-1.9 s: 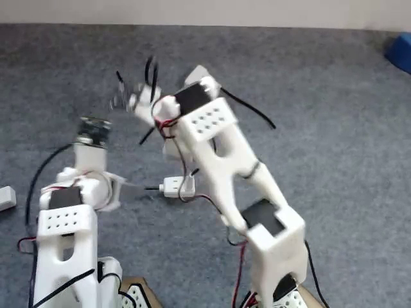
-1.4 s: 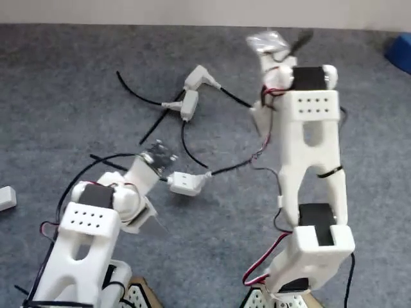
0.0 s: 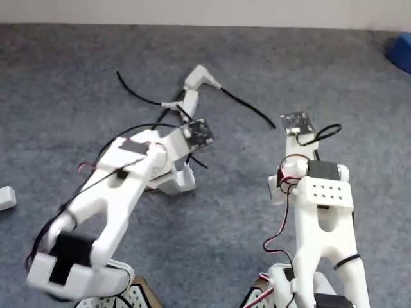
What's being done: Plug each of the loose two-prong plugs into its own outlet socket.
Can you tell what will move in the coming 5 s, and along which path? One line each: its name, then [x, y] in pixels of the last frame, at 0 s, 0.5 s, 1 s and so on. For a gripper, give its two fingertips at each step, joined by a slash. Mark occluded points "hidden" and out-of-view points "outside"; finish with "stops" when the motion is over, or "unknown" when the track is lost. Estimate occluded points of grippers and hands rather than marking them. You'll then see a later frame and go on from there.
white socket with plug inserted: [179, 181] [175, 163] [161, 106] [165, 90] [164, 82] stops
left gripper: [177, 195]/[164, 178] [171, 181]/[165, 162] [157, 123]/[148, 108] [160, 123]/[147, 103] [144, 171]/[124, 138] [127, 198]/[105, 168] outside outside outside outside outside
right gripper: [278, 200]/[292, 194] [278, 201]/[292, 195] [275, 204]/[290, 198] [266, 211]/[280, 204] [262, 212]/[276, 205] stops

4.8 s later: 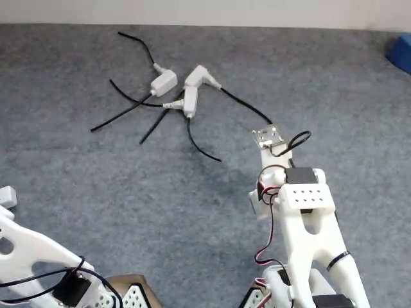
empty white socket with black cord: [4, 198] [4, 198] [11, 180] [111, 176] [169, 228] [169, 229] [171, 230] [173, 218] [177, 226] stops
left gripper: outside outside [10, 193]/[1, 178] [105, 187]/[100, 170] [155, 235]/[155, 215] [149, 224]/[147, 203] [158, 235]/[161, 214] [168, 220]/[167, 208] [156, 208]/[155, 196] [163, 221]/[162, 210] [173, 235]/[172, 218]

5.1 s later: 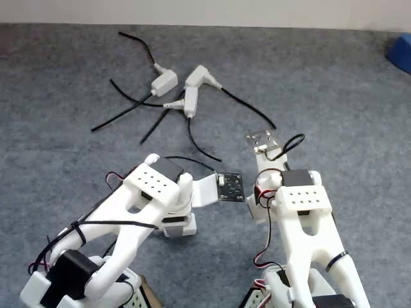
empty white socket with black cord: [177, 226] [173, 215] [173, 203] [174, 206] stops
left gripper: [175, 237]/[174, 219] [162, 223]/[162, 210] [157, 204]/[155, 194] [139, 184]/[134, 172] outside outside outside outside outside [145, 128]/[140, 119] [217, 181]/[217, 172]
right gripper: [259, 218]/[273, 210] [259, 218]/[273, 210] [259, 218]/[273, 210] [259, 220]/[273, 213] [256, 222]/[270, 214] [256, 222]/[270, 214] [256, 222]/[270, 214] [256, 222]/[270, 214] [263, 220]/[277, 213] [279, 216]/[294, 212] [288, 218]/[303, 215]

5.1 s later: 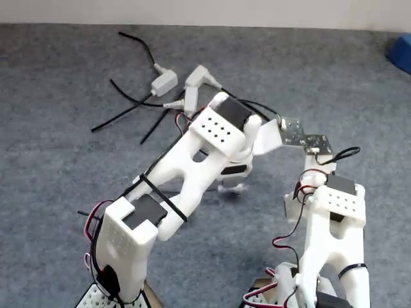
empty white socket with black cord: [174, 207] [174, 207] [174, 207] [174, 207] [174, 207] [174, 207] [174, 207] [174, 207] [174, 207] [174, 207] [180, 216]
white plug with black cord: [226, 189] [225, 191] [223, 193] [223, 193] [223, 193] [223, 193] [223, 193] [223, 192] [220, 186] [217, 180] [218, 175]
left gripper: [232, 192]/[232, 182] [150, 163]/[143, 157] [83, 142]/[71, 138] [76, 148]/[65, 143] [77, 148]/[66, 143] [77, 149]/[66, 144] [79, 153]/[67, 147] stops
right gripper: [290, 218]/[305, 216] [256, 212]/[272, 206] [227, 204]/[244, 195] [216, 185]/[236, 180] [226, 198]/[236, 186] [227, 201]/[235, 189] [228, 201]/[235, 189] [228, 199]/[234, 187] [226, 193]/[231, 181] [224, 186]/[228, 175] [220, 176]/[226, 167]

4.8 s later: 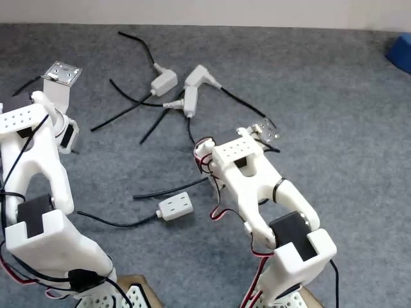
empty white socket with black cord: [174, 207] [190, 231] [196, 241] [196, 241] [196, 241] [196, 241] [198, 240] [203, 240] [206, 238] [208, 233] [210, 227]
white plug with black cord: [215, 176] [222, 173] [223, 167] [229, 163] [263, 177] [298, 191] [316, 198] [310, 197] [307, 196] [309, 197] [312, 197]
left gripper: [79, 153]/[67, 147] [80, 157]/[68, 150] [79, 156]/[67, 151] [83, 161]/[72, 158] [111, 199]/[106, 191] [139, 236]/[139, 224] [163, 256]/[167, 241] [181, 249]/[187, 234] [193, 244]/[200, 227] [196, 240]/[201, 222] [199, 235]/[202, 216]
right gripper: [222, 182]/[227, 171] [217, 168]/[225, 161] [212, 158]/[222, 152] [216, 154]/[226, 149] [255, 167]/[265, 164] [294, 180]/[305, 179] [315, 187]/[325, 188] [307, 186]/[317, 187] [303, 186]/[313, 187] [306, 186]/[316, 187] [308, 187]/[319, 188]

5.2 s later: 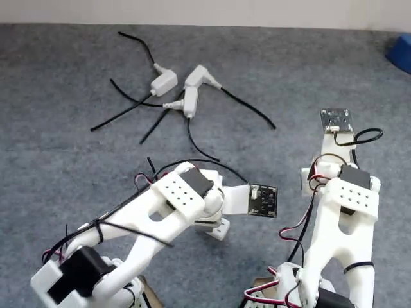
empty white socket with black cord: [211, 225] [210, 229] [207, 229] [206, 222] [206, 216] [206, 216] [206, 216] [199, 204] [180, 195] [163, 193] [160, 194]
white plug with black cord: [313, 198] [313, 198] [313, 198] [313, 198] [313, 198] [313, 198] [313, 198] [312, 199] [302, 201] [289, 203] [282, 205]
left gripper: [200, 234]/[202, 214] [200, 237]/[204, 218] [200, 235]/[204, 218] [201, 232]/[203, 213] [204, 234]/[205, 209] [203, 235]/[203, 208] [197, 233]/[199, 207] [191, 220]/[192, 196] [174, 211]/[172, 189] [156, 209]/[153, 186] [152, 210]/[148, 188]
right gripper: [310, 187]/[320, 188] [310, 187]/[320, 188] [310, 187]/[320, 188] [309, 188]/[320, 189] [309, 188]/[319, 189] [309, 188]/[319, 189] [309, 188]/[319, 189] [308, 189]/[318, 190] [298, 192]/[308, 191] [283, 196]/[293, 193] [275, 198]/[285, 195]

